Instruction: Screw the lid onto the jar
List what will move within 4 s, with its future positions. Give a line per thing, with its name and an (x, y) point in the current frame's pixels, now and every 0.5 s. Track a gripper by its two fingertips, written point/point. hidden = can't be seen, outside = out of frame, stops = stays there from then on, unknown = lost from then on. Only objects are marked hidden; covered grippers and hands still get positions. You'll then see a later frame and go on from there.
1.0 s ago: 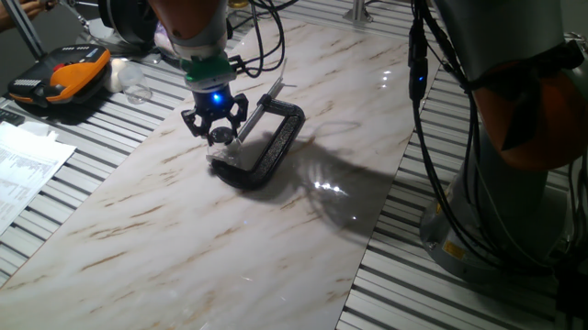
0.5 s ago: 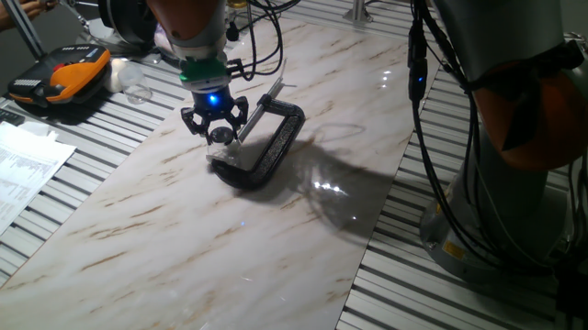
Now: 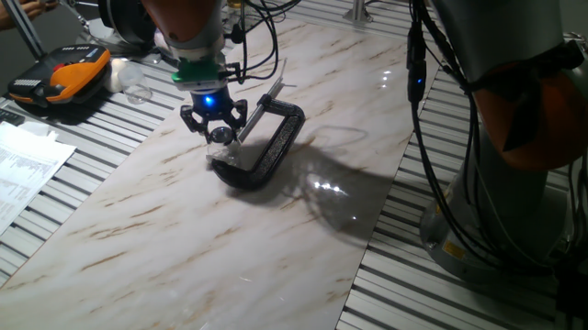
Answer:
gripper: (211, 140)/(233, 138) (211, 139)/(233, 139) (208, 138)/(236, 139) (203, 136)/(240, 134) (202, 132)/(241, 126) (204, 128)/(232, 121) (213, 127)/(226, 122) (219, 124)/(220, 124) (220, 125)/(220, 125)

